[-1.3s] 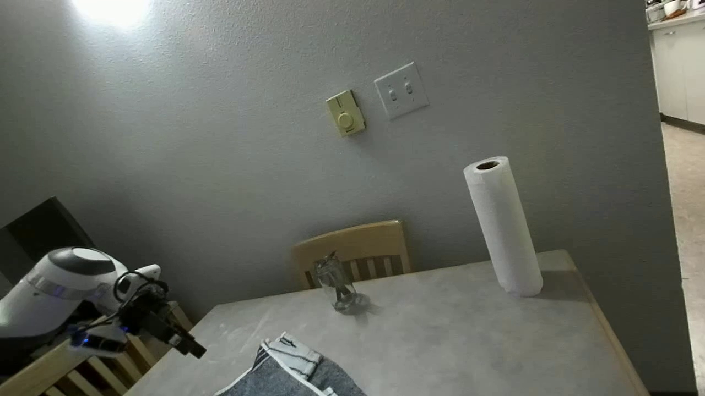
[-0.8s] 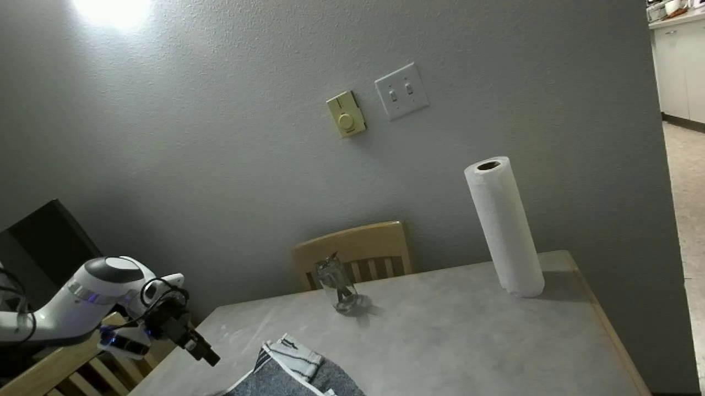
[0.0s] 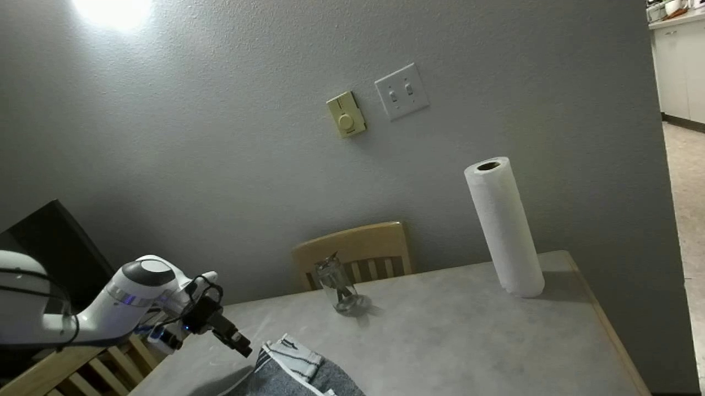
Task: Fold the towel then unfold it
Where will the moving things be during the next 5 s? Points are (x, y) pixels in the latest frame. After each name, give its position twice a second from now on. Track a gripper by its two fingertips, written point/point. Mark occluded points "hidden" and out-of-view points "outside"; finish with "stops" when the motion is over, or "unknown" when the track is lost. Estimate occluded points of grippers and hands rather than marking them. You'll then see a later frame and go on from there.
blue and white striped towel: (293, 381) (293, 381) (293, 381) (293, 381) (292, 380) (291, 379) (291, 379) (297, 382) (303, 383) (309, 385) (311, 387)
black robot gripper: (246, 356)/(249, 343) (252, 361)/(257, 349) (259, 365)/(266, 355) (259, 368)/(265, 360) (256, 365)/(260, 362) (252, 359)/(255, 356) (251, 361)/(255, 357) (270, 385)/(273, 382) (303, 395)/(307, 392) (325, 394)/(329, 385) (296, 389)/(301, 376)

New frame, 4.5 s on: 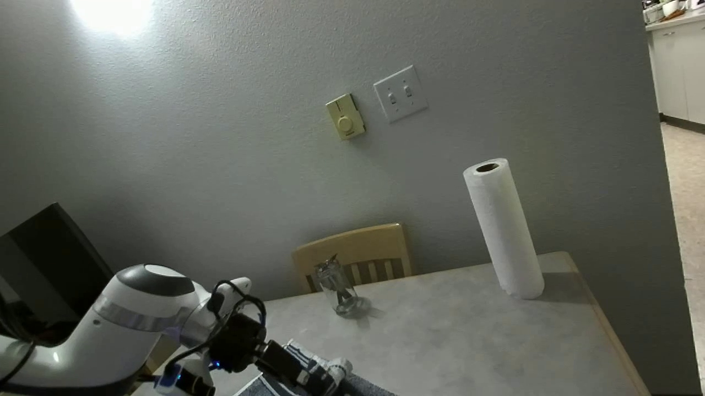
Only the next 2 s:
black robot gripper: (326, 394)/(331, 385) (294, 388)/(299, 376) (265, 388)/(270, 377) (236, 390)/(242, 380) (207, 392)/(214, 384)

